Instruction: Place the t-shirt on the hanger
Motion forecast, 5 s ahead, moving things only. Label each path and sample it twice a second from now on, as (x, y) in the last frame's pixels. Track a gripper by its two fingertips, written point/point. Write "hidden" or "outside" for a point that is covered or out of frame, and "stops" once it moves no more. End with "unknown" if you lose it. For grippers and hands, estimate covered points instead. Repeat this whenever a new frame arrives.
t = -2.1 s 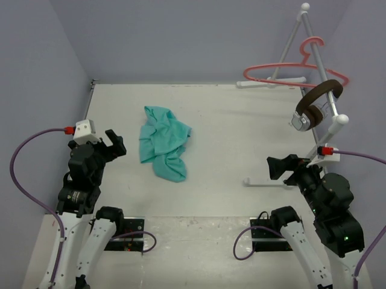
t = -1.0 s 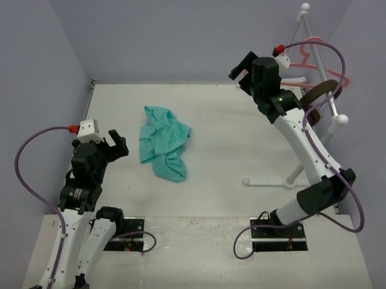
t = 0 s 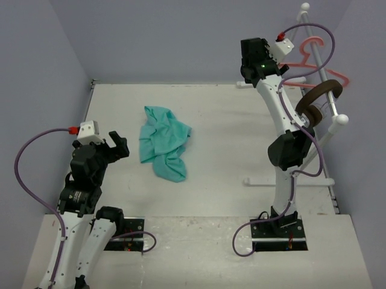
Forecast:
pink plastic hanger: (300, 69) (302, 70) (304, 70) (296, 69) (260, 77) (234, 91) (233, 119) (232, 138) (240, 141) (249, 141) (253, 140)
robot's left gripper: (102, 144)/(125, 139) (103, 144)/(126, 139) (103, 144)/(126, 139) (104, 144)/(127, 139) (104, 144)/(127, 139) (107, 146)/(129, 140) (146, 156)/(156, 152) (158, 141)/(158, 141) (126, 94)/(127, 94) (172, 137)/(191, 145) (178, 137)/(178, 137)
robot's right gripper: (261, 59)/(275, 76) (266, 73)/(272, 80) (270, 72)/(276, 79) (262, 67)/(269, 72) (246, 75)/(255, 79) (215, 109)/(224, 108) (223, 158)/(228, 152) (229, 170)/(233, 164) (228, 173)/(232, 168) (241, 166)/(247, 163) (243, 167)/(249, 163)

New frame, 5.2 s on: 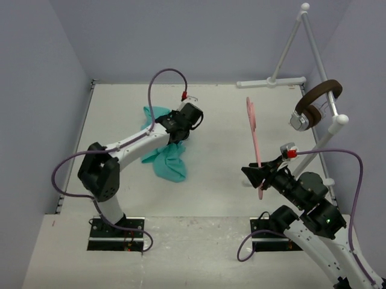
pink plastic hanger: (255, 140) (257, 139) (264, 136) (256, 137) (245, 138) (241, 139) (240, 141) (238, 143) (229, 152) (220, 158) (211, 154)
teal t-shirt: (165, 143) (174, 149) (192, 159) (199, 164) (198, 165) (198, 165) (198, 165) (197, 165) (189, 159) (183, 156) (185, 157)
robot's left gripper: (175, 128)/(175, 128) (188, 88)/(188, 88) (182, 100)/(182, 100) (140, 139)/(156, 139) (169, 146)/(187, 151) (172, 147)/(182, 150) (175, 147)/(175, 147) (173, 154)/(173, 154) (167, 122)/(167, 122) (175, 122)/(175, 122) (177, 125)/(177, 125)
robot's right gripper: (242, 167)/(249, 164) (244, 167)/(251, 163) (254, 166)/(261, 162) (244, 169)/(250, 164) (235, 167)/(241, 162) (236, 169)/(241, 163) (234, 172)/(239, 166) (234, 172)/(239, 166) (233, 188)/(236, 180) (229, 191)/(231, 183) (220, 185)/(222, 177)

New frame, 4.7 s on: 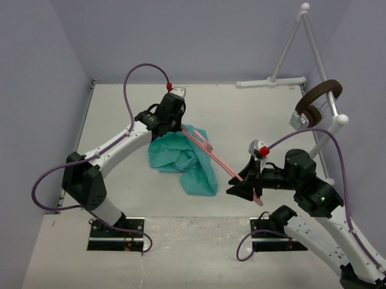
pink plastic hanger: (216, 157) (207, 151) (198, 145) (192, 156) (202, 153) (216, 159) (223, 157) (222, 154) (224, 150) (222, 149) (211, 144)
teal t-shirt: (184, 157) (182, 154) (176, 148) (159, 145) (182, 156) (193, 150) (195, 151) (195, 151) (195, 151) (196, 152) (183, 147)
robot's left gripper: (176, 124)/(176, 124) (176, 125)/(176, 125) (173, 123)/(173, 123) (147, 105)/(147, 105) (202, 128)/(202, 128) (188, 105)/(188, 105) (189, 109)/(189, 109) (187, 115)/(187, 115) (182, 109)/(182, 109) (185, 116)/(185, 116) (189, 113)/(189, 113)
robot's right gripper: (227, 190)/(228, 182) (217, 182)/(219, 175) (215, 187)/(213, 179) (213, 200)/(208, 192) (216, 178)/(217, 171) (226, 191)/(227, 183) (233, 191)/(235, 184) (233, 186)/(236, 178) (239, 188)/(241, 179) (232, 181)/(234, 174) (219, 169)/(221, 162)

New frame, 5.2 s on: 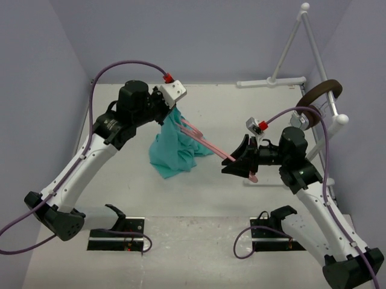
pink plastic hanger: (206, 141) (210, 134) (258, 131) (246, 141) (236, 143) (234, 149) (232, 157) (241, 155) (238, 157) (230, 150) (225, 138)
teal t-shirt: (175, 145) (176, 144) (234, 116) (236, 133) (228, 144) (227, 144) (227, 145) (226, 145) stops
robot's left gripper: (175, 106)/(175, 106) (186, 113)/(186, 113) (228, 102)/(228, 102) (207, 110)/(207, 110) (206, 114)/(206, 114) (202, 114)/(202, 114) (202, 115)/(202, 115) (197, 114)/(197, 114) (197, 113)/(197, 113) (198, 118)/(198, 118) (199, 118)/(199, 118)
robot's right gripper: (222, 170)/(222, 163) (222, 158)/(223, 152) (265, 150)/(273, 148) (243, 175)/(248, 169) (244, 160)/(250, 155) (242, 164)/(248, 159) (242, 177)/(246, 170) (250, 165)/(257, 161) (242, 180)/(246, 173) (240, 163)/(245, 157) (233, 153)/(238, 148)

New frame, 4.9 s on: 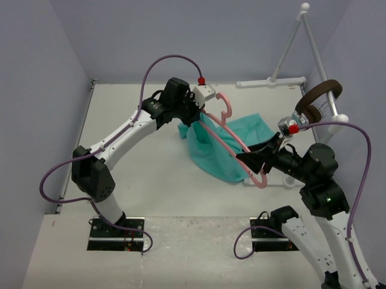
pink plastic hanger: (228, 137) (214, 139) (208, 139) (203, 137) (201, 148) (201, 141) (199, 137) (199, 129) (203, 117) (201, 115) (198, 120)
teal t-shirt: (224, 144) (222, 144) (213, 145) (202, 147) (194, 145) (192, 147) (192, 147) (193, 145) (195, 135) (190, 137) (187, 143)
robot's left gripper: (199, 119)/(199, 119) (186, 110)/(186, 110) (179, 122)/(179, 122) (182, 121)/(182, 121) (191, 110)/(191, 110) (206, 127)/(206, 127) (212, 112)/(213, 124) (152, 53)/(177, 70) (162, 85)/(165, 111) (176, 99)/(173, 119) (178, 114)/(177, 115)
robot's right gripper: (237, 154)/(242, 148) (224, 159)/(227, 154) (226, 163)/(227, 158) (221, 154)/(220, 149) (216, 166)/(214, 159) (217, 163)/(215, 155) (217, 161)/(215, 154) (217, 158)/(215, 153) (229, 139)/(226, 134) (229, 133)/(226, 129) (228, 136)/(224, 132)

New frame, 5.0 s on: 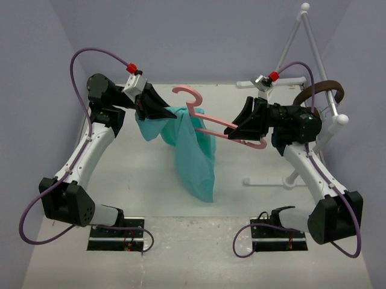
pink plastic hanger: (198, 120) (193, 121) (188, 117) (186, 115) (184, 117) (183, 117) (183, 117) (183, 120) (186, 121) (192, 119) (192, 119)
teal t-shirt: (187, 143) (183, 147) (179, 149) (177, 149) (176, 151) (176, 152) (179, 150) (197, 141) (211, 137) (220, 134) (222, 134)
brown and silver headphones: (314, 107) (319, 104) (320, 100) (312, 101) (314, 101) (317, 101) (308, 101) (314, 101) (323, 101) (312, 101) (318, 101)
robot's left gripper: (178, 114)/(177, 115) (173, 119)/(172, 120) (168, 117)/(168, 118) (165, 113)/(165, 115) (163, 125)/(163, 127) (164, 125)/(165, 126) (163, 119)/(164, 120) (162, 124)/(162, 125) (164, 129)/(165, 130) (170, 126)/(171, 127) (171, 127)/(172, 128)
robot's right gripper: (228, 136)/(224, 132) (239, 126)/(235, 118) (252, 121)/(266, 116) (215, 146)/(226, 141) (190, 141)/(200, 140) (175, 136)/(186, 138) (190, 146)/(190, 146) (238, 118)/(238, 118) (251, 109)/(251, 109) (256, 99)/(256, 99) (253, 101)/(254, 101)

